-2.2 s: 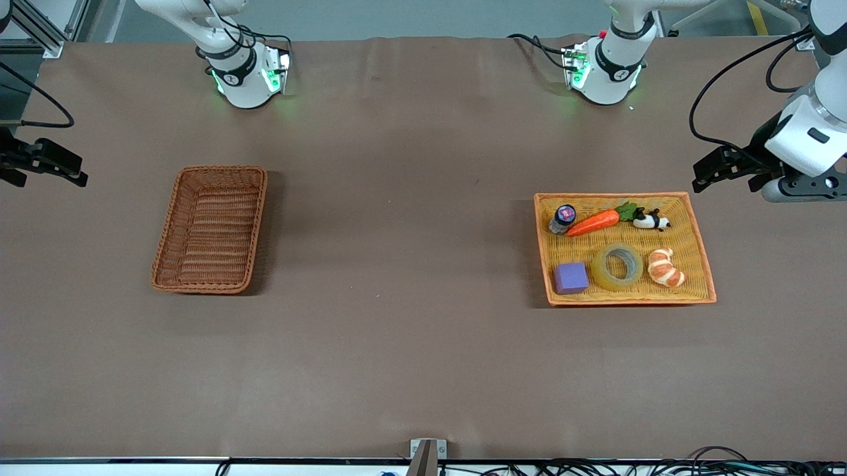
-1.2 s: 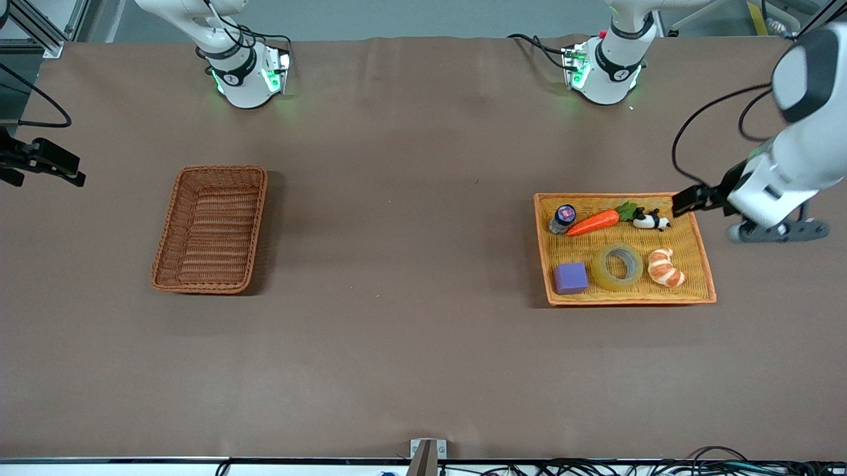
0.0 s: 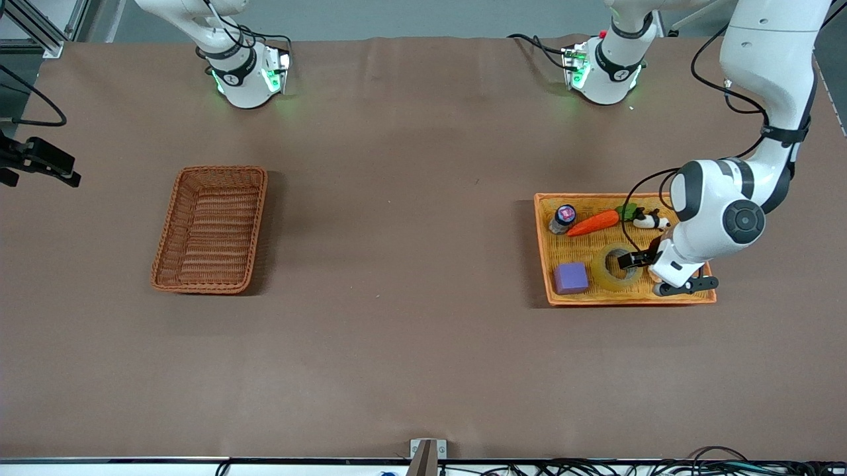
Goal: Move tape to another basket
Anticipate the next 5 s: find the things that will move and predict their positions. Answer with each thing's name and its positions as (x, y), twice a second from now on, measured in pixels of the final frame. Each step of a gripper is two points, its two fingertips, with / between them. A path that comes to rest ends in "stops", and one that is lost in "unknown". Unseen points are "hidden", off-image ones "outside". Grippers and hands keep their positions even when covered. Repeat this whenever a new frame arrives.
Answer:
yellow tape roll: (617, 267) (617, 267) (624, 264) (572, 247) (488, 227) (402, 228) (355, 231) (363, 237) (371, 242) stops
robot's left gripper: (623, 265)/(655, 260) (617, 261)/(644, 254) (628, 260)/(635, 258) (619, 243)/(628, 242) (504, 226)/(513, 225) (416, 224)/(425, 223) (367, 230)/(375, 230) (379, 238)/(399, 238) (398, 240)/(439, 236) (474, 233)/(519, 228) (563, 224)/(612, 221)
robot's right gripper: (18, 181)/(76, 182) (18, 181)/(76, 182) (23, 182)/(79, 182) (24, 184)/(80, 183) (24, 184)/(80, 183) (24, 184)/(80, 184) (24, 184)/(80, 184) (24, 184)/(81, 184) (40, 188)/(95, 187) (166, 207)/(213, 205) (283, 221)/(323, 220)

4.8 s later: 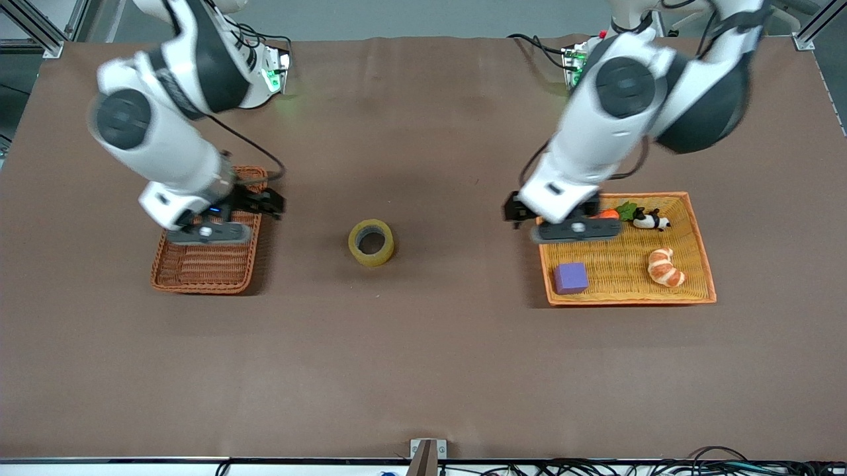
yellow tape roll: (371, 242) (371, 242) (371, 242) (372, 240) (375, 238) (355, 242) (265, 237) (199, 225) (215, 224) stops
robot's left gripper: (517, 225)/(564, 222) (603, 223)/(652, 217) (670, 199)/(722, 194) (688, 189)/(739, 186) (688, 189)/(740, 189) (687, 194)/(739, 194) (688, 194)/(741, 195) (690, 195)/(744, 195) (692, 196)/(745, 196) (693, 206)/(747, 206) (696, 207)/(749, 207)
robot's right gripper: (233, 217)/(277, 215) (321, 222)/(357, 224) (338, 230)/(372, 231) (339, 236)/(370, 238) (354, 237)/(362, 238) (344, 240)/(351, 242) (233, 239)/(242, 238) (177, 227)/(185, 226) (192, 228)/(204, 226) (139, 256)/(178, 250) (74, 252)/(121, 248)

